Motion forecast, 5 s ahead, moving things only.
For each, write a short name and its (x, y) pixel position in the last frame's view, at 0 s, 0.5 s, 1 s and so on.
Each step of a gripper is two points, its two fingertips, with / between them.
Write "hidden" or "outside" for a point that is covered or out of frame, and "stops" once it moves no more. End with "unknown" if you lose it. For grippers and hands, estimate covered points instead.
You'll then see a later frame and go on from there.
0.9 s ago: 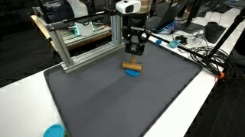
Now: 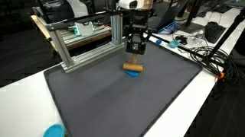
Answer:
wooden roller with black grip: (134, 59) (134, 60) (134, 60) (134, 61) (134, 61) (134, 62) (134, 63) (134, 66) (134, 69) (137, 64) (139, 54)
gripper: (132, 47)/(140, 48) (131, 49)/(139, 50) (131, 50)/(139, 51) (132, 51)/(140, 53) (130, 53)/(139, 54) (131, 53)/(140, 55) (131, 54)/(139, 55) (130, 56)/(139, 58) (130, 61)/(138, 63) (133, 56)/(143, 58) (134, 39)/(141, 43)

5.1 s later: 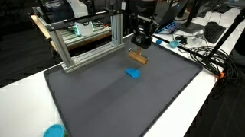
wooden roller with black grip: (139, 51) (144, 54) (141, 57) (138, 60) (135, 62) (133, 65) (132, 66) (130, 67) (127, 69) (130, 56) (130, 36)
gripper: (136, 38)/(144, 42) (141, 41)/(147, 45) (141, 39)/(145, 43) (137, 44)/(140, 48) (131, 49)/(135, 54) (131, 51)/(135, 56) (129, 53)/(132, 58) (127, 54)/(130, 60) (124, 55)/(126, 61) (126, 40)/(129, 45) (129, 19)/(129, 23)

